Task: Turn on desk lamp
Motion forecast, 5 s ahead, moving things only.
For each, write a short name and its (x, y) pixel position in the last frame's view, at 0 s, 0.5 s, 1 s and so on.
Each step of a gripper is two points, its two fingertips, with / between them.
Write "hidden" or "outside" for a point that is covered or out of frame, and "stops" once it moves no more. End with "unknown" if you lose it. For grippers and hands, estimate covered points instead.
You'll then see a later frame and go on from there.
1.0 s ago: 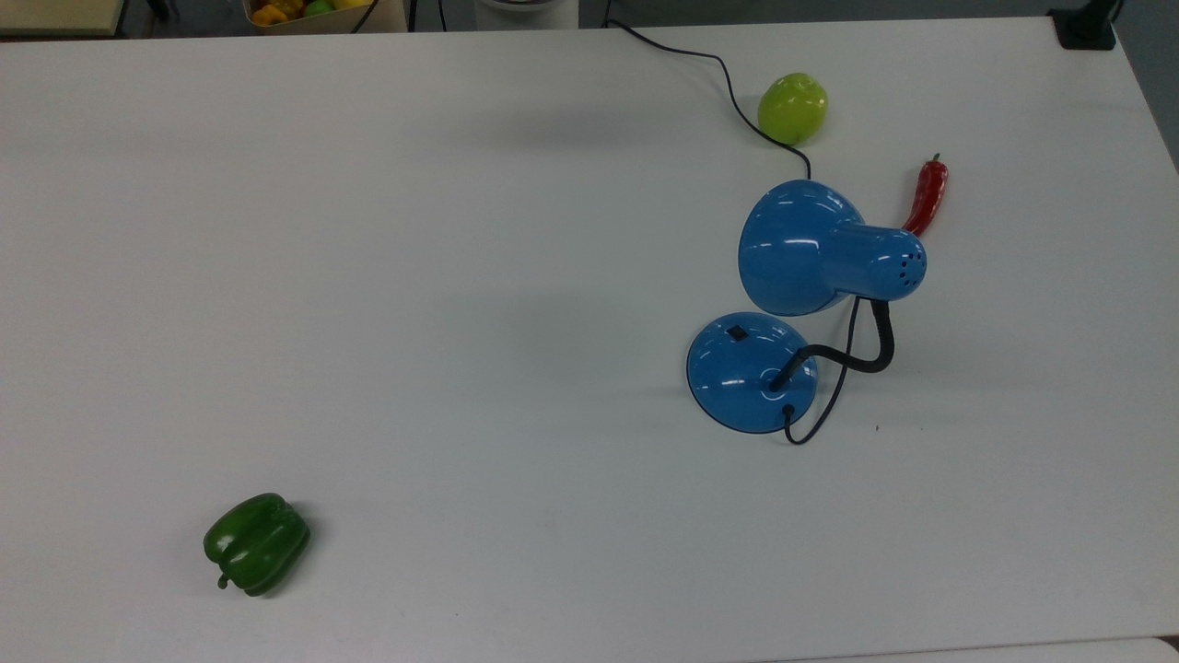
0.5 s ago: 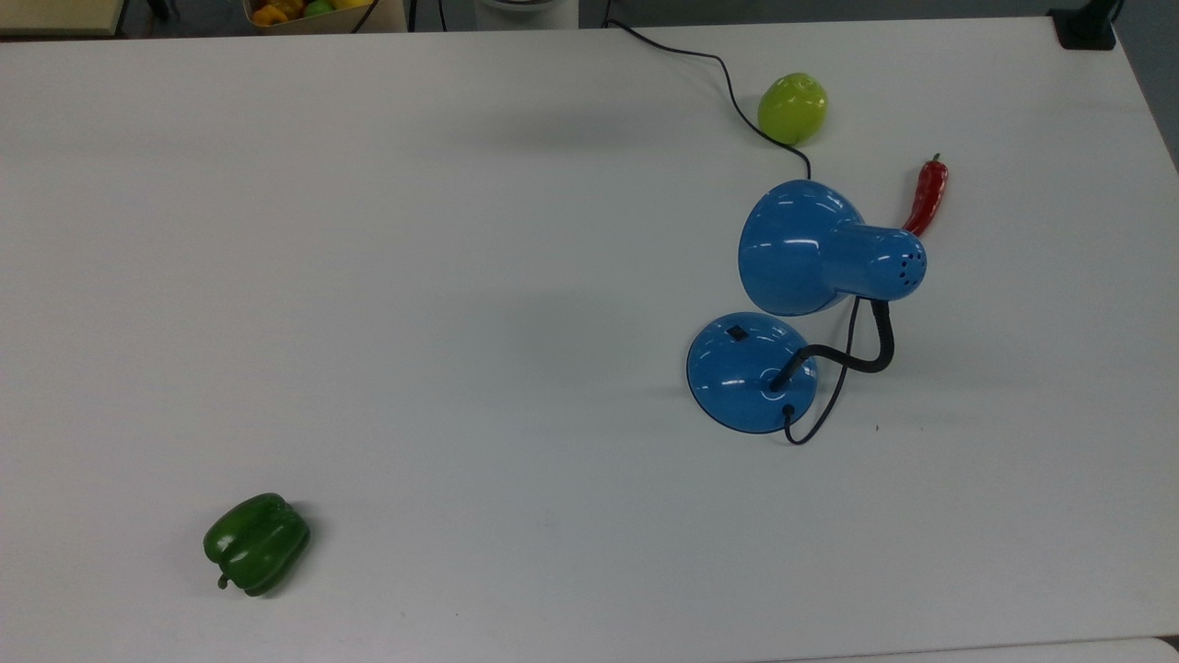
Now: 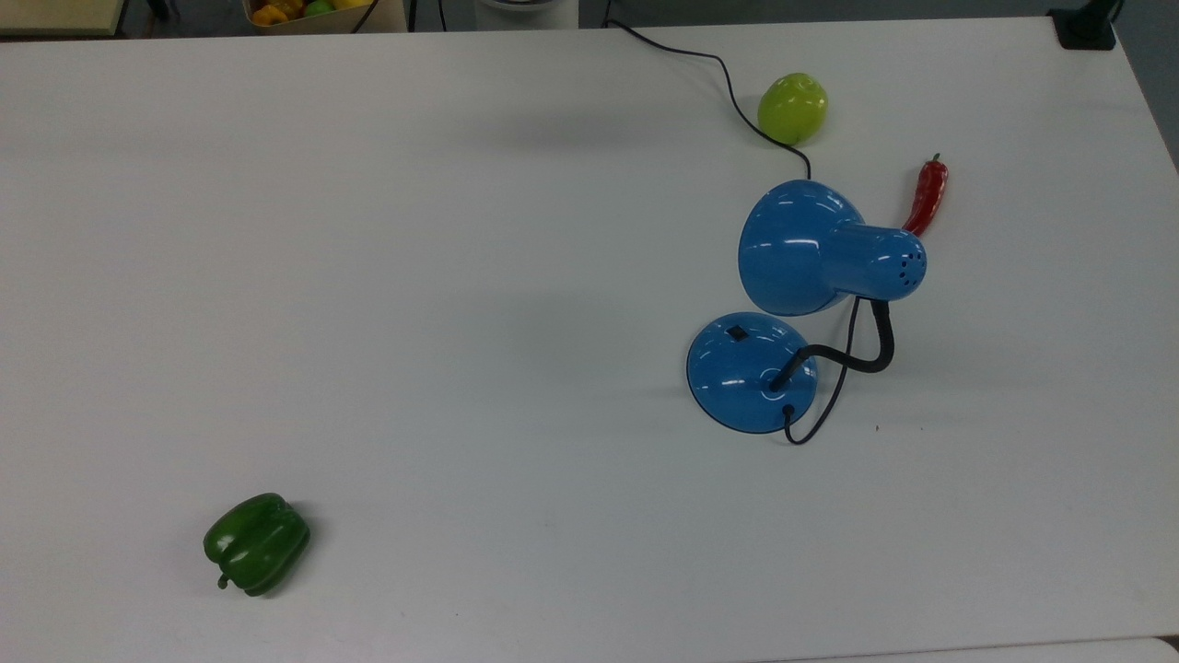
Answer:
gripper: outside outside (379, 43)/(479, 31) (455, 86)/(492, 80) (526, 111)/(527, 111) (574, 145)/(575, 145) (622, 198)/(622, 197) (655, 242)/(656, 242) (676, 282)/(677, 282) (714, 302)/(715, 301) (735, 330)/(736, 330)

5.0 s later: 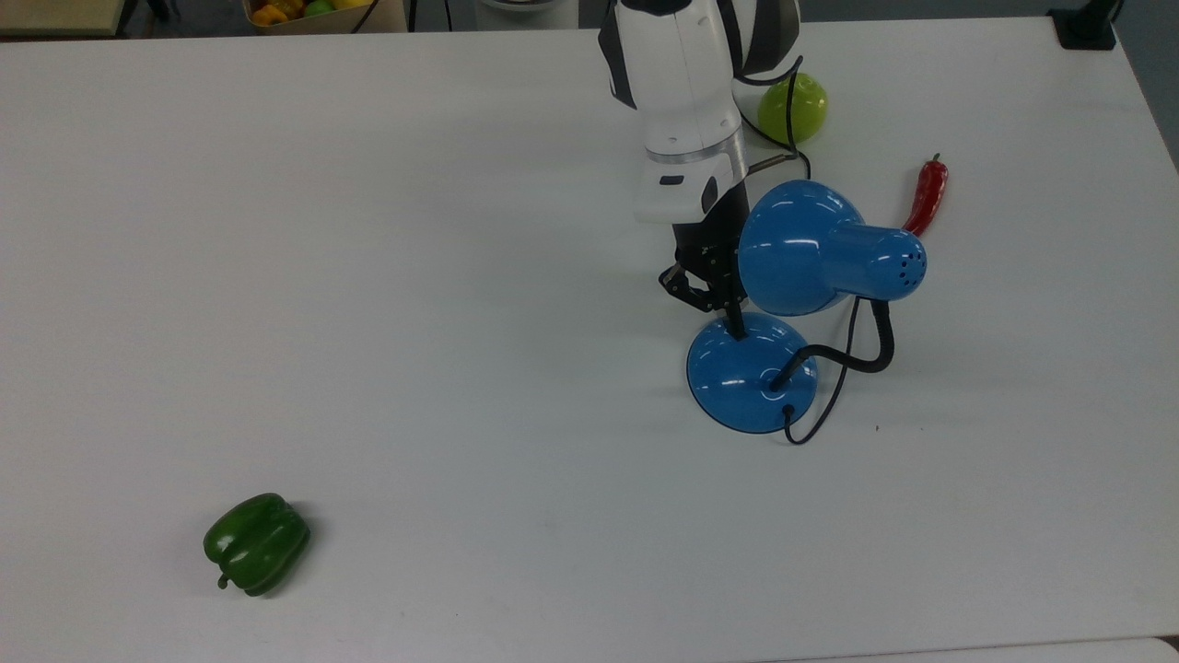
gripper: (735, 330)/(736, 330) (741, 339)/(742, 339) (742, 340)/(742, 339) (742, 341)/(742, 340) (741, 337)/(741, 337) (701, 319)/(701, 318) (642, 253)/(645, 252) (547, 142)/(609, 129) (465, 22)/(559, 22) (482, 26)/(580, 26) (474, 58)/(573, 49)

